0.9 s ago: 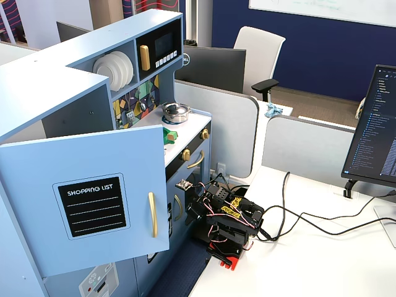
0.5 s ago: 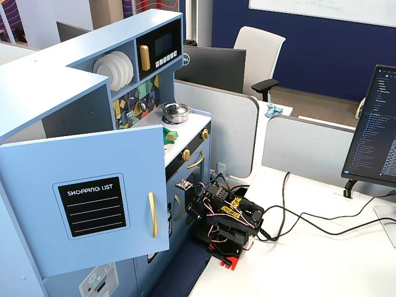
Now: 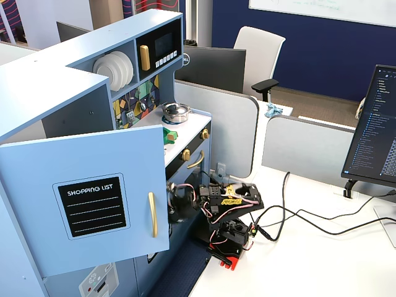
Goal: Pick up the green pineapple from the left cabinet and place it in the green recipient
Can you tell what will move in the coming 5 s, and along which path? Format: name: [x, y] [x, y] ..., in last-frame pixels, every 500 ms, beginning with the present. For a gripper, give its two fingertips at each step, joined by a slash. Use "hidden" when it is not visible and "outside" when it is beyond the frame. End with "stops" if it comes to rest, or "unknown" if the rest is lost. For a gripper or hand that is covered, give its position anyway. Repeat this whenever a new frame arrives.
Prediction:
green toy pineapple: hidden hidden hidden hidden hidden hidden hidden hidden [159, 145] [137, 127] [126, 124]
black robot gripper: [165, 228]/[167, 225] [138, 207]/[140, 202] [119, 208]/[123, 192] [110, 210]/[115, 192] [104, 209]/[109, 193] [99, 207]/[103, 195] [110, 205]/[114, 193] [133, 190]/[137, 178] [153, 158]/[157, 147] [132, 136]/[139, 126] [121, 132]/[130, 123]

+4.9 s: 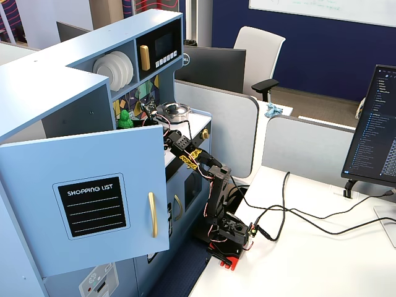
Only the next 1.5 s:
black robot gripper: [119, 131]/[127, 123] [128, 136]/[142, 124] [170, 189]/[172, 187] [186, 225]/[187, 224]

